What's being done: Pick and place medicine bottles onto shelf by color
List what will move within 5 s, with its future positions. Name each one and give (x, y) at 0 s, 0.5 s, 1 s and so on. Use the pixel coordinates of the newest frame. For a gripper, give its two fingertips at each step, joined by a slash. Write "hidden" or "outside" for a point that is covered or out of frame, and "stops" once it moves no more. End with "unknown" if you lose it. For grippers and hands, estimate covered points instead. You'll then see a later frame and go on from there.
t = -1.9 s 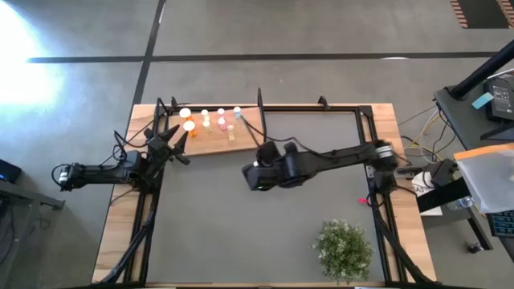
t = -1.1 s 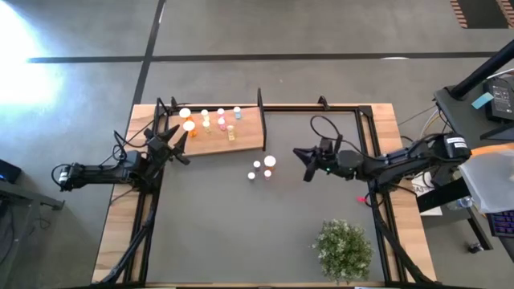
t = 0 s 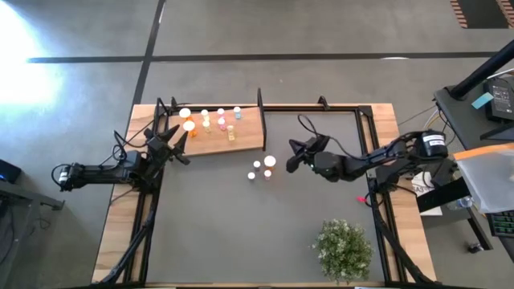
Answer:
robot's left gripper: (180, 127)/(187, 132) (180, 127)/(187, 132) (180, 127)/(187, 132) (180, 127)/(187, 132) (180, 127)/(187, 132) (180, 127)/(187, 132) (180, 127)/(187, 132) (179, 125)/(186, 130) (185, 120)/(192, 123) (204, 119)/(213, 121) (222, 124)/(231, 126)
robot's right gripper: (289, 139)/(289, 139) (294, 143)/(294, 143) (299, 143)/(299, 143) (306, 143)/(306, 143) (315, 140)/(315, 140) stops

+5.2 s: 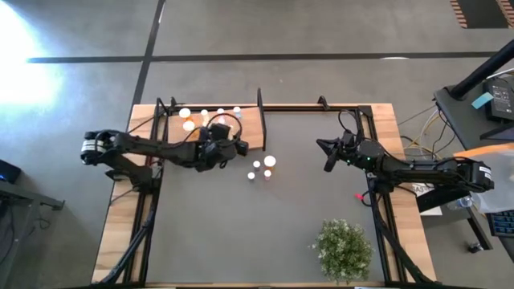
robot's left gripper: (230, 126)/(238, 129) (230, 137)/(238, 136) (227, 141)/(234, 138) (226, 138)/(234, 135) (227, 135)/(235, 132) (226, 133)/(234, 130) (226, 132)/(233, 130) (228, 132)/(232, 131) (234, 135)/(238, 135) (236, 131)/(240, 131) (232, 131)/(236, 131)

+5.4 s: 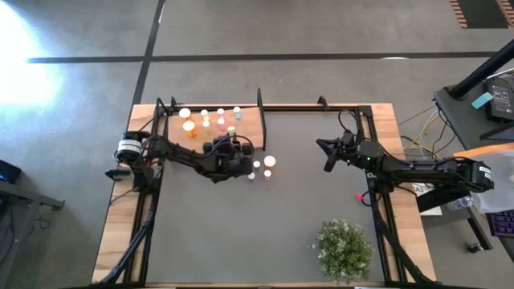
small yellow bottle with white cap: (231, 133) (229, 137) (228, 140) (224, 138) (223, 137) (219, 137) (214, 138) (209, 138) (208, 137) stops
robot's left gripper: (230, 133)/(234, 133) (228, 135)/(233, 135) (225, 140)/(230, 140) (222, 137)/(227, 137) (221, 137)/(225, 137) (220, 137)/(224, 137) (211, 138)/(215, 138) (208, 137)/(212, 137) (207, 137)/(212, 137) stops

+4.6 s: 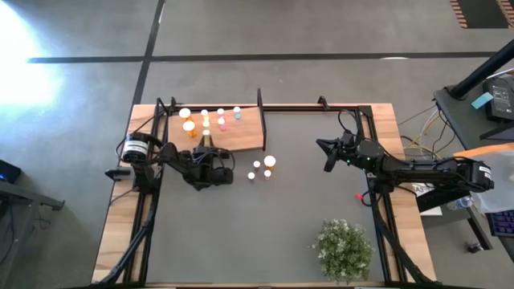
robot's left gripper: (206, 137)/(211, 137) (203, 137)/(210, 137) (204, 134)/(211, 134) (205, 132)/(212, 132) (203, 138)/(210, 137) (203, 137)/(210, 135) (205, 136)/(211, 133) (204, 137)/(210, 134) (204, 138)/(208, 137) (205, 143)/(209, 141) (210, 152)/(213, 152)

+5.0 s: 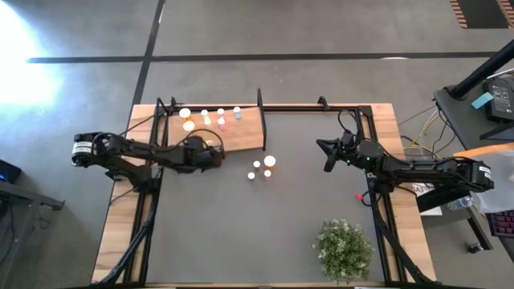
small yellow bottle with white cap: (210, 147) (210, 148) (210, 149) (210, 149) (210, 149) (210, 148) (209, 145) hidden hidden (206, 137) (206, 141)
robot's left gripper: (210, 152)/(213, 152) (208, 151)/(215, 150) (205, 144)/(213, 142) (206, 144)/(213, 141) (207, 144)/(215, 142) (208, 143)/(213, 142) (208, 141)/(212, 140) (209, 127)/(214, 127) (206, 128)/(211, 128) (203, 134)/(208, 134) (206, 138)/(210, 138)

